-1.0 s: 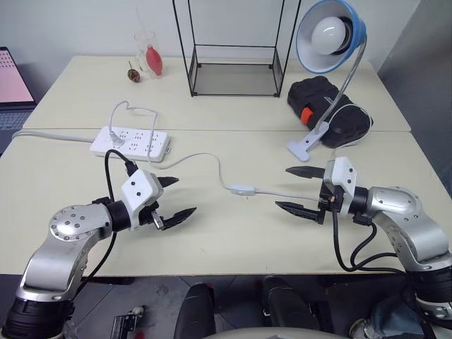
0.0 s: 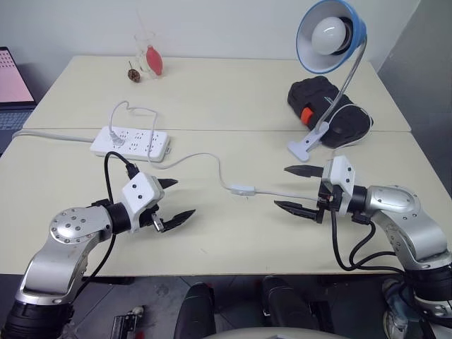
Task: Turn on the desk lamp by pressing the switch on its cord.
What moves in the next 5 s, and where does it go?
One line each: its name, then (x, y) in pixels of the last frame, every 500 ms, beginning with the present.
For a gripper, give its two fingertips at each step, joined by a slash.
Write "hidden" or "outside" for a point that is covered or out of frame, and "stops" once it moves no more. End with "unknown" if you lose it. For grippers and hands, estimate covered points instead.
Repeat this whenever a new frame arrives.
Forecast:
left gripper: (178, 182)/(196, 210) (183, 184)/(198, 214) (188, 186)/(200, 220) (193, 189)/(203, 224) (193, 185)/(203, 220) (192, 182)/(203, 217) (205, 169)/(217, 205) (220, 176)/(229, 211) (228, 181)/(235, 210) (232, 193)/(234, 203) (232, 187)/(235, 203)
right gripper: (284, 169)/(273, 201) (274, 170)/(264, 202) (261, 172)/(253, 202) (250, 174)/(243, 202) (250, 179)/(245, 199) (250, 184)/(248, 196) (249, 189)/(248, 199) stops

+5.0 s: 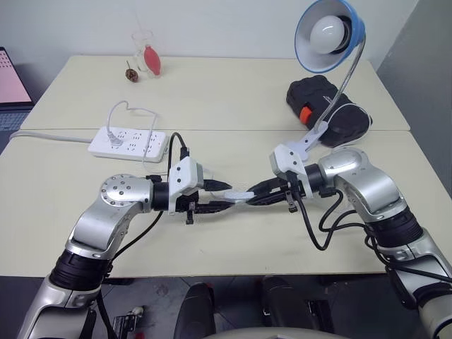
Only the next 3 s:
white inline cord switch: (239, 196) (237, 198) (239, 199) (237, 195) (236, 191) (230, 184) (228, 180)
left gripper: (232, 187)/(235, 203) (236, 191)/(239, 212) (236, 196)/(239, 207) (225, 185)/(229, 206) (214, 174)/(219, 206) (195, 177)/(207, 207) (186, 178)/(201, 206)
right gripper: (247, 191)/(246, 202) (245, 193)/(244, 204) (246, 194)/(246, 205) (245, 190)/(244, 201) (243, 186)/(241, 196) (238, 178)/(237, 190) (237, 172)/(237, 189)

